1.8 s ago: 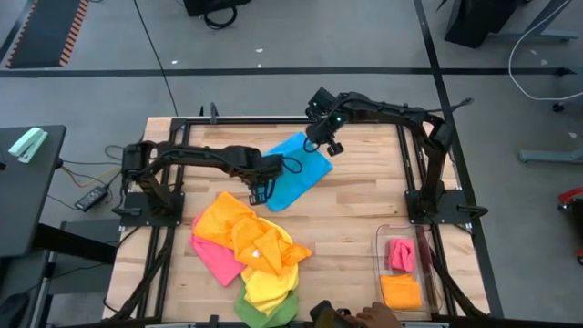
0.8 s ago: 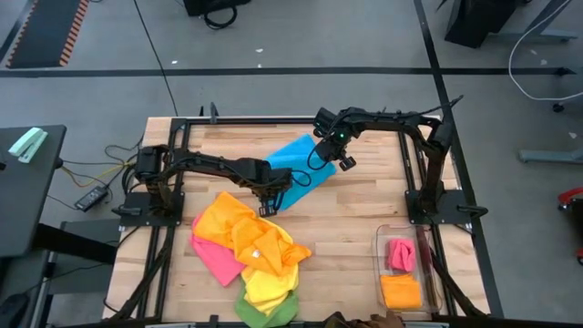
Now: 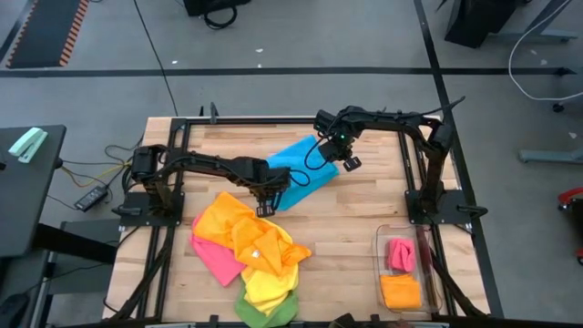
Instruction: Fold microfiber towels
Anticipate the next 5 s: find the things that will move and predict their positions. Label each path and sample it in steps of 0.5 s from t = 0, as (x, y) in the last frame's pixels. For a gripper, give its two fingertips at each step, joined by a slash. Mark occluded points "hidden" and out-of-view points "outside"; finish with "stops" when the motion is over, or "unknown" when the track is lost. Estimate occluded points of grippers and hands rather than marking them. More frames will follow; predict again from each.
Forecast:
robot's left gripper: (270, 195)/(270, 195) (274, 206)/(274, 207) (274, 208)/(274, 209) (278, 210)/(278, 213) stops
robot's right gripper: (338, 160)/(337, 159) (332, 176)/(329, 171) (330, 179)/(326, 172) (328, 175)/(326, 170) (333, 172)/(332, 170) (336, 173)/(335, 172) (339, 176)/(337, 172) (338, 175)/(337, 171) (341, 174)/(340, 172) stops

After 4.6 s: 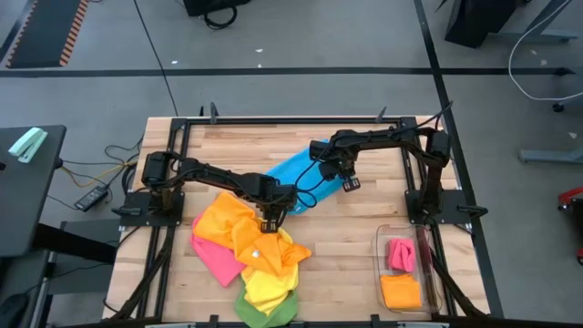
robot's left gripper: (278, 210)/(277, 214) (277, 210)/(277, 214) (277, 210)/(277, 214) (282, 207)/(282, 212) (286, 202)/(285, 207) stops
robot's right gripper: (345, 174)/(345, 172) (344, 175)/(344, 175) (350, 180)/(350, 180) (353, 190)/(353, 188) (354, 192)/(353, 186) (350, 188)/(349, 181) (348, 181)/(347, 174) stops

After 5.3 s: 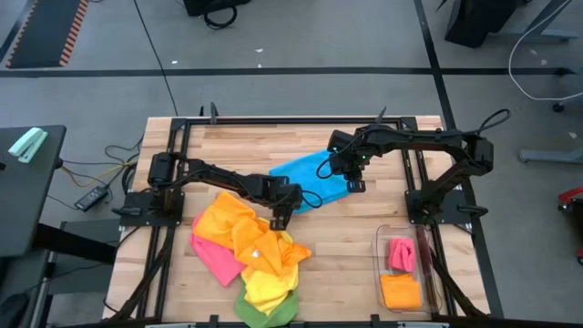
robot's left gripper: (289, 205)/(288, 209) (289, 208)/(289, 211) (291, 207)/(291, 207) (291, 214)/(291, 215) (291, 217)/(291, 219) (293, 213)/(292, 224) (289, 189)/(289, 199) (279, 185)/(279, 193) (278, 189)/(278, 195) (278, 193)/(274, 201) (279, 190)/(272, 198)
robot's right gripper: (345, 179)/(344, 173) (344, 179)/(343, 173) (343, 179)/(343, 172) (343, 178)/(342, 172) (343, 178)/(342, 172) (336, 189)/(335, 183) (345, 191)/(346, 185) (350, 193)/(351, 187) (354, 192)/(355, 186) (342, 189)/(343, 184) (331, 197)/(331, 191)

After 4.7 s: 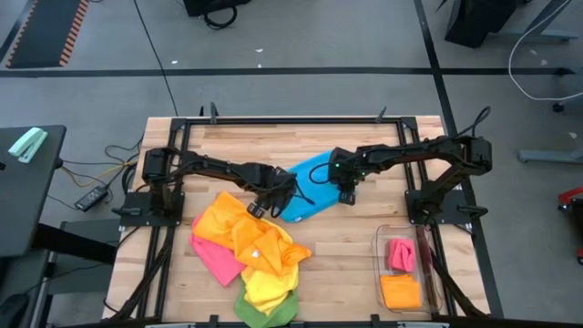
blue microfiber towel: (314, 185) (315, 185) (316, 185) (320, 183) (328, 174) (331, 174) (331, 177) (330, 187) (328, 196) stops
robot's left gripper: (278, 192)/(271, 201) (274, 187)/(267, 194) (274, 183)/(269, 190) (284, 190)/(281, 196) (294, 192)/(289, 199) (289, 187)/(284, 196) (291, 195)/(286, 202) (292, 206)/(285, 212) (297, 214)/(292, 219) (299, 220)/(293, 225) (305, 220)/(296, 227)
robot's right gripper: (337, 190)/(337, 184) (330, 200)/(330, 194) (320, 198)/(321, 192) (340, 194)/(343, 189) (333, 180)/(336, 174) (312, 198)/(313, 191) (319, 217)/(319, 210) (328, 237)/(326, 231) (337, 234)/(335, 228) stops

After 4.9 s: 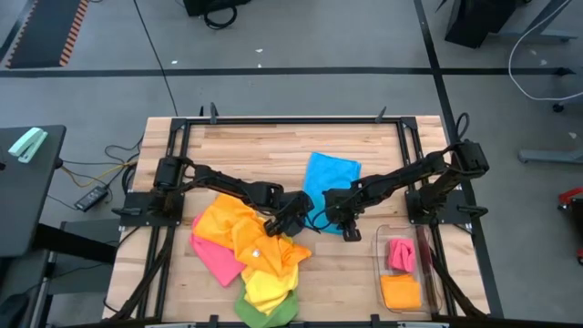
blue microfiber towel: (329, 193) (329, 193) (329, 191) (328, 192) (327, 192) (326, 192) (325, 194) (326, 211) (327, 218) (324, 219) (321, 219)
robot's left gripper: (305, 221)/(295, 228) (303, 219)/(298, 223) (301, 217)/(300, 218) (299, 216)/(299, 216) (300, 213)/(299, 213) (297, 213)/(297, 213) (298, 213)/(298, 213) (295, 231)/(294, 232) (297, 227)/(296, 229) (293, 226)/(292, 228) (298, 213)/(297, 215)
robot's right gripper: (337, 230)/(335, 224) (331, 233)/(330, 227) (323, 229)/(323, 220) (320, 232)/(321, 218) (320, 235)/(322, 221) (329, 234)/(329, 223) (334, 236)/(334, 233) (333, 263)/(332, 262) (334, 258)/(334, 258) (334, 258)/(334, 258) (340, 246)/(340, 245)

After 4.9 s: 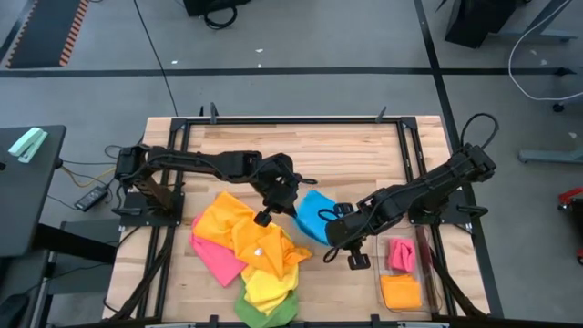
robot's left gripper: (296, 217)/(295, 218) (301, 208)/(301, 208) (306, 199)/(306, 200) (311, 195)/(311, 195) (312, 191)/(311, 194) (315, 180)/(312, 191) (313, 207)/(308, 215) (309, 212)/(305, 219) stops
robot's right gripper: (339, 248)/(339, 247) (342, 234)/(342, 233) (345, 228)/(345, 228) (346, 222)/(346, 221) (348, 222)/(348, 221) (352, 225)/(353, 217) (353, 220)/(354, 212) (321, 205)/(322, 197) (325, 202)/(326, 196) (331, 197)/(331, 190) (341, 231)/(337, 221)

